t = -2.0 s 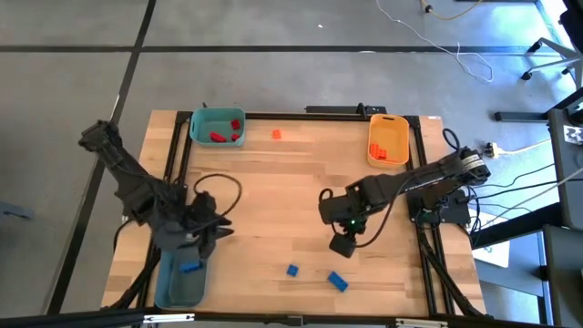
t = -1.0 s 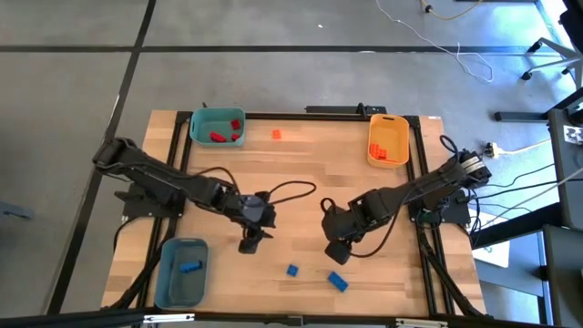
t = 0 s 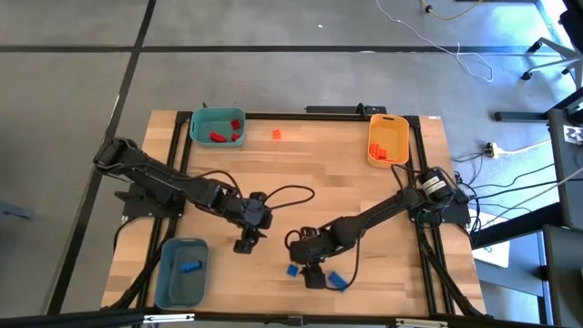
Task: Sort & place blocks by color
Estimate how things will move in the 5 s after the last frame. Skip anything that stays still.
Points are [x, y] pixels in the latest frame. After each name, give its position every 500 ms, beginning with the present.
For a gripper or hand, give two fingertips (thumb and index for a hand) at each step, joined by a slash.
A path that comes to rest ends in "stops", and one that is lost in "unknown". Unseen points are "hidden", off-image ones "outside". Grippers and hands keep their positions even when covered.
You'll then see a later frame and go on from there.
small blue block: [292, 271] [292, 271] [292, 271] [291, 270] [288, 268] hidden hidden [261, 203] [256, 199] [254, 200] hidden
robot's left gripper: [269, 228]/[267, 237] [269, 228]/[266, 237] [268, 228]/[266, 237] [268, 228]/[266, 236] [267, 229]/[266, 237] [257, 233]/[258, 241] [250, 205]/[253, 212] [243, 197]/[246, 203] [247, 196]/[250, 202] [252, 197]/[255, 203] [254, 195]/[256, 199]
robot's right gripper: [300, 274]/[299, 259] [294, 275]/[295, 261] [293, 280]/[294, 266] [291, 275]/[292, 262] [286, 266]/[287, 258] [282, 241]/[282, 232] [276, 224]/[276, 215] [259, 205]/[260, 196] [256, 204]/[256, 195] stops

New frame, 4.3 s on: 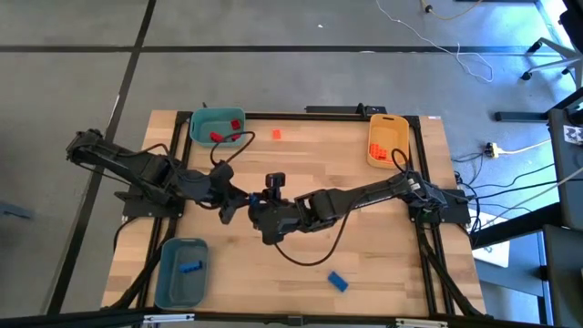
small blue block: [254, 200] hidden hidden hidden [250, 194] [226, 199] [196, 225] hidden hidden hidden hidden
robot's left gripper: [250, 196]/[253, 202] [253, 195]/[256, 201] [254, 195]/[256, 199] [256, 196]/[258, 200] [251, 195]/[253, 199] [228, 195]/[230, 199] [191, 227]/[193, 230] [189, 248]/[190, 252] [187, 248]/[189, 252] [188, 253]/[193, 260] [203, 242]/[207, 250]
robot's right gripper: [254, 204]/[255, 195] [254, 204]/[254, 194] [254, 202]/[255, 192] [250, 204]/[252, 188] [248, 202]/[250, 186] [260, 190]/[262, 174] [263, 189]/[265, 173] [263, 188]/[265, 172] [262, 188]/[264, 172] [262, 188]/[264, 172] [294, 189]/[297, 171]

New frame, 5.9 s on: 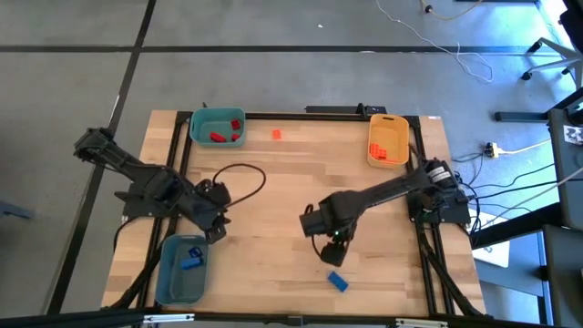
long blue block: [338, 282] hidden hidden hidden hidden hidden hidden hidden hidden [282, 191] [280, 191]
robot's left gripper: [228, 213]/[231, 222] [229, 211]/[231, 220] [231, 206]/[233, 215] [231, 206]/[233, 216] [231, 206]/[233, 216] [231, 206]/[233, 216] [231, 207]/[233, 217] [254, 197]/[255, 207] [268, 191]/[271, 198] [276, 193]/[279, 200] [272, 188]/[276, 194]
robot's right gripper: [341, 255]/[346, 242] [342, 288]/[348, 276] [338, 288]/[346, 277] [338, 288]/[345, 277] [339, 290]/[347, 279] [336, 280]/[341, 273] [315, 246]/[318, 239] [293, 211]/[295, 202] [286, 197]/[288, 188] stops

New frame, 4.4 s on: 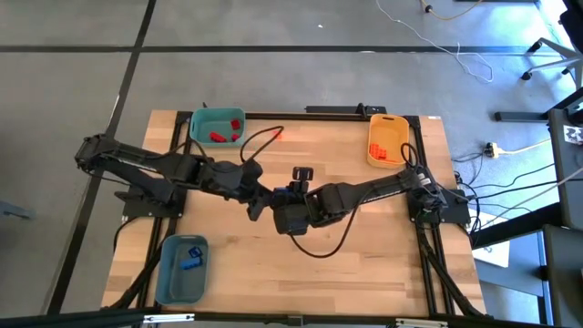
long blue block: [282, 191] [281, 191] [279, 191] [278, 192] [276, 192] [274, 190] [271, 189] [247, 200] [204, 231] [187, 263] hidden
robot's left gripper: [275, 194]/[279, 201] [273, 189]/[277, 196] [273, 187]/[278, 194] [278, 188]/[282, 194] [277, 193]/[281, 199] [275, 191]/[279, 197] [275, 191]/[278, 194] [256, 192]/[258, 196] [194, 229]/[195, 233] [173, 265]/[174, 270] [186, 275]/[188, 280]
robot's right gripper: [286, 197]/[287, 188] [285, 197]/[286, 188] [284, 198]/[285, 189] [279, 199]/[280, 190] [278, 200]/[279, 190] [279, 198]/[280, 188] [279, 198]/[280, 187] [281, 202]/[282, 184] [291, 189]/[294, 170] stops

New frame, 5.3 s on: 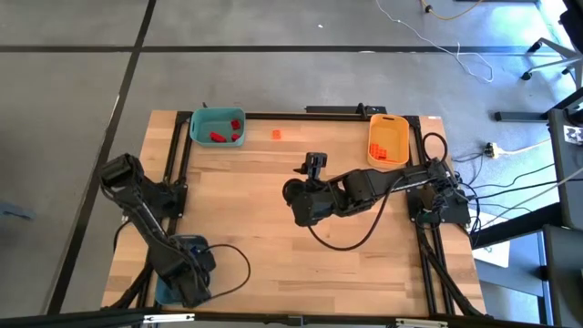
human hand: outside outside outside outside outside outside outside outside [290, 309]/[297, 300] [293, 302]/[298, 292] [296, 294]/[300, 285]
robot's left gripper: [187, 276]/[189, 281] [185, 273]/[188, 283] [193, 266]/[198, 274] [219, 200]/[223, 207] [214, 146]/[221, 153] [227, 119]/[234, 127] [241, 122]/[247, 128] [244, 118]/[250, 125] [244, 118]/[250, 125] [244, 117]/[250, 124] [241, 113]/[248, 119]
robot's right gripper: [292, 189]/[295, 170] [292, 190]/[295, 171] [292, 190]/[294, 171] [282, 162]/[290, 146] [276, 135]/[288, 126] [279, 132]/[289, 126] [273, 132]/[284, 127] [273, 132]/[284, 127] [267, 129]/[272, 118] [285, 130]/[283, 118] [282, 140]/[279, 128]

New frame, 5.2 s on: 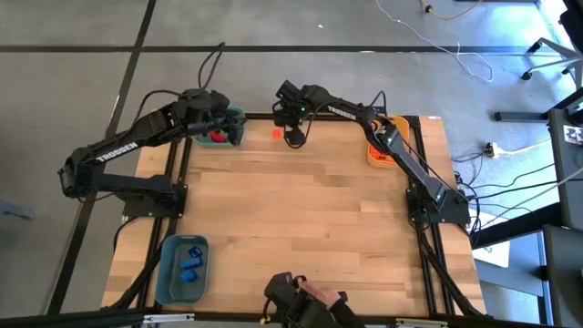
teal bin: [218, 127] [218, 127] [218, 127] [221, 127] [225, 128] [225, 128] [225, 128] [226, 128] [227, 128] [229, 127] [231, 126]
long red block: [218, 138] [218, 138] [218, 138] [224, 139] [232, 140] [232, 140] [232, 140] [232, 140] [232, 140] [236, 139] [239, 138]
human hand: [297, 292]/[301, 282] [311, 299]/[315, 289] [331, 314]/[335, 306] stops
robot's left gripper: [240, 113]/[247, 119] [252, 123]/[258, 128] [267, 135]/[274, 138] [271, 134]/[277, 135] [272, 126]/[278, 127] [278, 123]/[284, 127] [275, 127]/[281, 133] [275, 128]/[280, 133] [274, 133]/[280, 138] [277, 133]/[282, 138] [285, 136]/[289, 141]
robot's right gripper: [284, 138]/[281, 126] [291, 126]/[290, 113] [302, 117]/[301, 102] stops

